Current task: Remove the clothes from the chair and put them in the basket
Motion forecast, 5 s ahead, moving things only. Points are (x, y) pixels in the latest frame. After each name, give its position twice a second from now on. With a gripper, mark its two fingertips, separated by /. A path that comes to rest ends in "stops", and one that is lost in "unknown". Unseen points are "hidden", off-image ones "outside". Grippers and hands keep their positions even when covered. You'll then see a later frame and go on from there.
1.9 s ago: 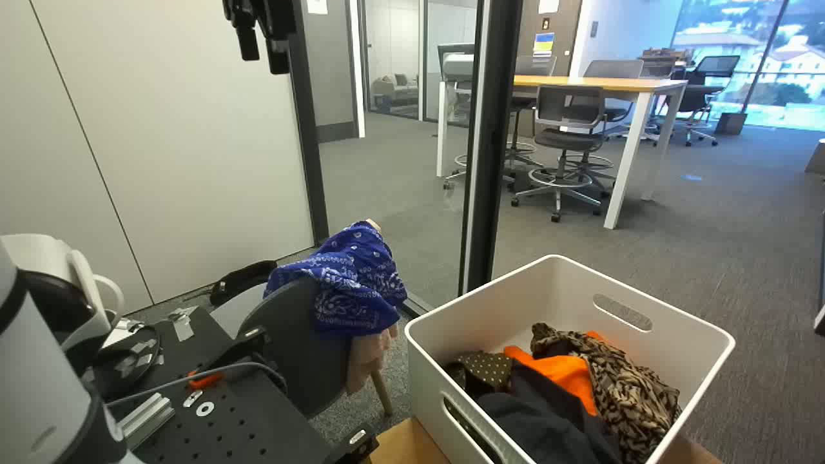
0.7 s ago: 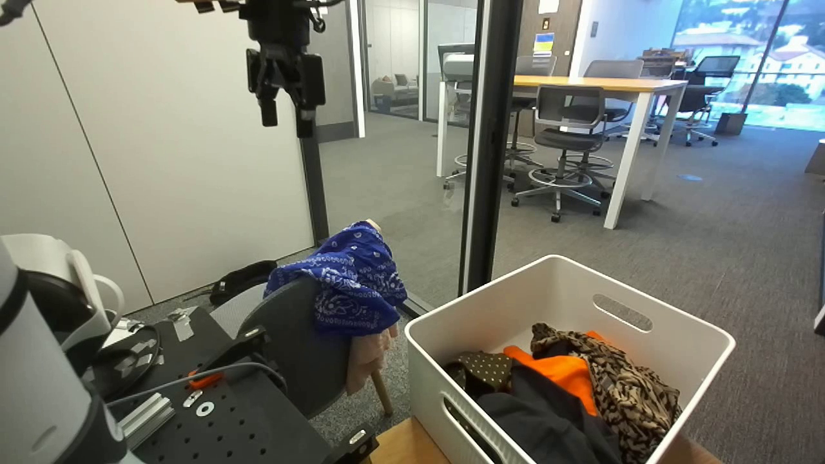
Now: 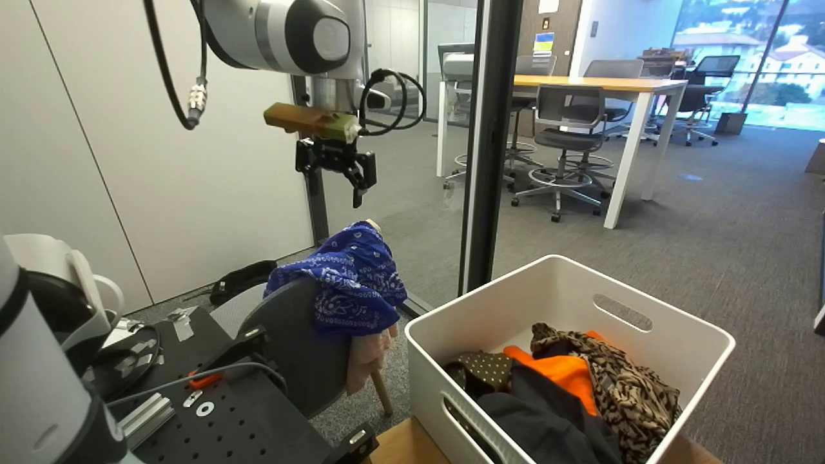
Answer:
gripper: (356, 205)/(316, 196) (364, 223)/(325, 214) (373, 235)/(335, 226) (377, 239)/(339, 231) (379, 239)/(342, 232) (380, 239)/(343, 231) (380, 239)/(343, 232) (381, 239)/(344, 232) (372, 242)/(354, 238) (369, 240)/(360, 238) (372, 240)/(366, 239)

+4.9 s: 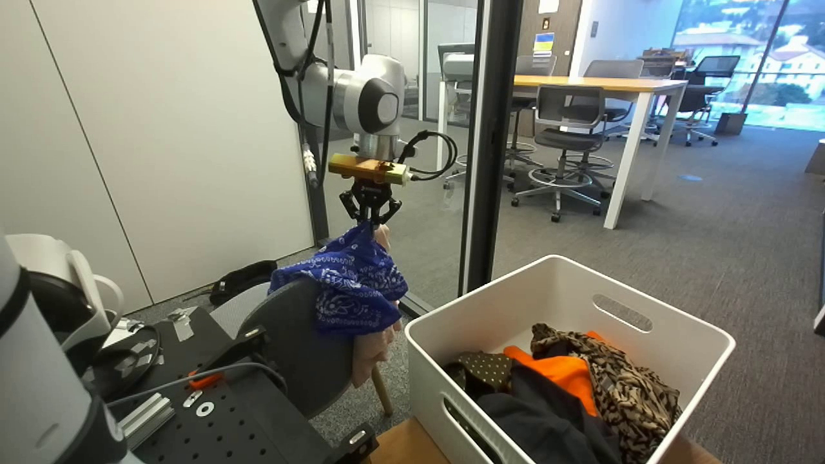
blue patterned bandana: (351, 278) (359, 284) (397, 266) (453, 239) (511, 251) (542, 339) (533, 367) (543, 371) stops
peach cloth: (375, 309) (382, 323) (425, 295) (489, 255) (562, 265) (618, 335) (627, 366) (647, 377) (631, 400) (612, 423) (608, 428)
gripper: (370, 239)/(365, 238) (386, 245)/(381, 245) (433, 216)/(427, 217) (499, 174)/(492, 177) (580, 155)/(570, 160) (595, 244)/(587, 243) (590, 289)/(585, 286) (618, 303)/(610, 298) (586, 292)/(563, 273) (507, 241)/(479, 225) (415, 152)/(375, 149)

